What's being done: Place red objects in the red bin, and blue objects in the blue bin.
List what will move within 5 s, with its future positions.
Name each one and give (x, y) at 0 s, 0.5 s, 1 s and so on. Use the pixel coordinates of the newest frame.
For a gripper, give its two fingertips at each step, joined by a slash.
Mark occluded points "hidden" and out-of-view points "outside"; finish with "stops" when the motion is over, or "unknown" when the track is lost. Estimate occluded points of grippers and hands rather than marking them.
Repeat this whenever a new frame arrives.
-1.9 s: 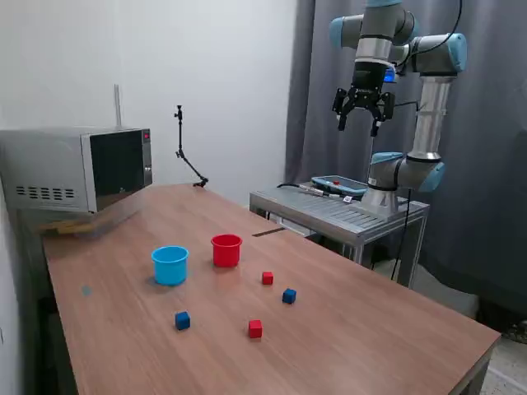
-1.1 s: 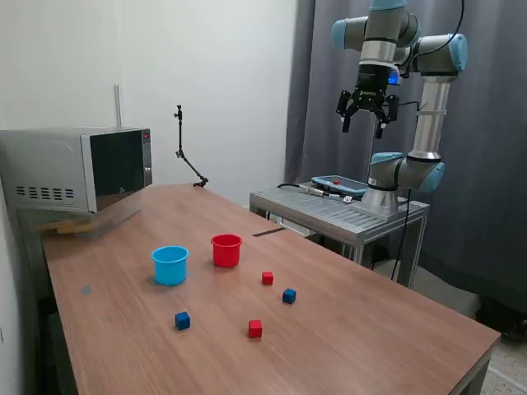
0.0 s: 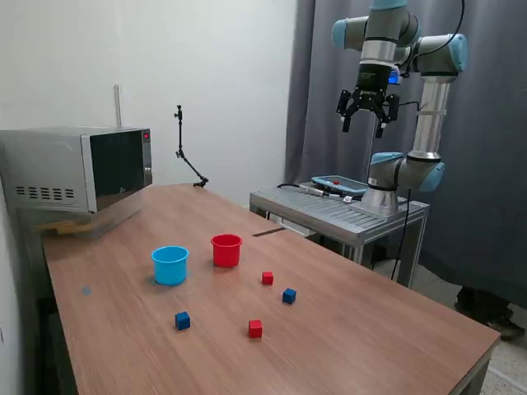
robot gripper: (345, 132)/(379, 137) (345, 132)/(378, 138) (346, 133)/(379, 140) (347, 133)/(380, 140) (348, 133)/(380, 140) (334, 145)/(367, 154) (303, 164)/(337, 176) (267, 190)/(302, 205) (244, 221)/(276, 238) (223, 247)/(254, 266) (206, 263)/(233, 284)

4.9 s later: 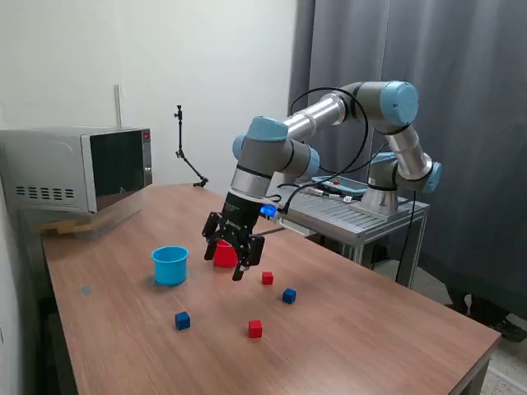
robot gripper: (208, 259)/(236, 280) (196, 278)/(217, 301) (190, 284)/(209, 307) (183, 290)/(200, 313) (180, 296)/(196, 320) (181, 302)/(198, 325) (181, 303)/(198, 326) (181, 304)/(198, 327) (181, 306)/(198, 328) (182, 311)/(196, 328) (184, 319)/(191, 327)

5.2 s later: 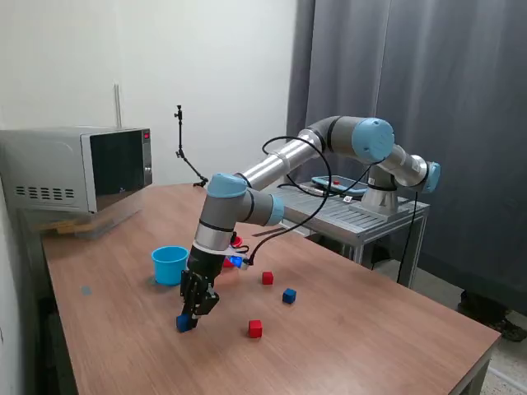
blue cube: (184, 323) (182, 320) (179, 290) (174, 253) (173, 242) hidden hidden hidden hidden hidden hidden
robot gripper: (184, 319)/(191, 327) (183, 317)/(189, 324) (179, 288)/(186, 295) (174, 251)/(179, 258) (173, 239)/(177, 246) (172, 235)/(175, 244) (178, 228)/(181, 241) (188, 220)/(192, 237) (228, 225)/(240, 242) (269, 244)/(287, 262) (292, 255)/(313, 271)

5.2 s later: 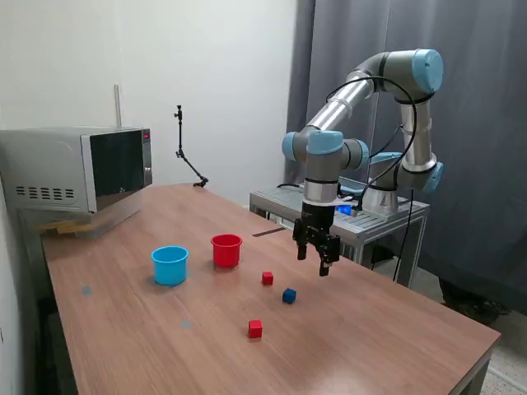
robot gripper: (301, 259)/(324, 275) (298, 268)/(319, 285) (293, 274)/(313, 291) (287, 281)/(307, 298) (283, 282)/(306, 299) (278, 279)/(304, 296) (277, 278)/(306, 294) (282, 283)/(313, 298) (282, 286)/(313, 300) (278, 287)/(309, 301) (277, 289)/(304, 302)

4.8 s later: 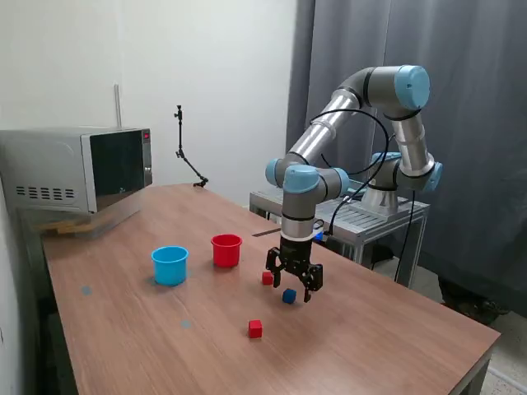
blue cube: (289, 296) (289, 296) (289, 296) (286, 295) (277, 287) (266, 277) (247, 263) (213, 245) (197, 239) (188, 238) (183, 240)
robot gripper: (276, 287)/(306, 301) (279, 292)/(301, 303) (281, 294)/(297, 301) (281, 295)/(292, 299) (272, 286)/(283, 291) (261, 276)/(272, 281) (242, 261)/(252, 267) (210, 244)/(218, 250) (195, 237)/(201, 244) (186, 237)/(192, 243) (181, 238)/(186, 245)

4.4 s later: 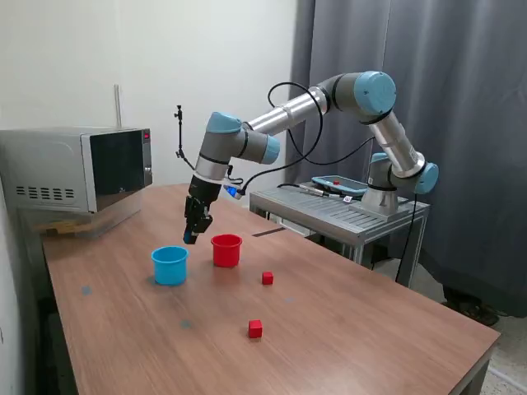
blue cube: (189, 238) (184, 240) (179, 242) (176, 243) hidden hidden hidden hidden hidden hidden hidden
robot gripper: (187, 236)/(193, 243) (182, 238)/(187, 245) (177, 240)/(182, 247) (175, 239)/(179, 249) (179, 232)/(185, 248) (195, 221)/(204, 239) (229, 229)/(248, 247) (252, 255)/(277, 272) (257, 274)/(284, 292) (257, 291)/(286, 309) (257, 306)/(285, 325)

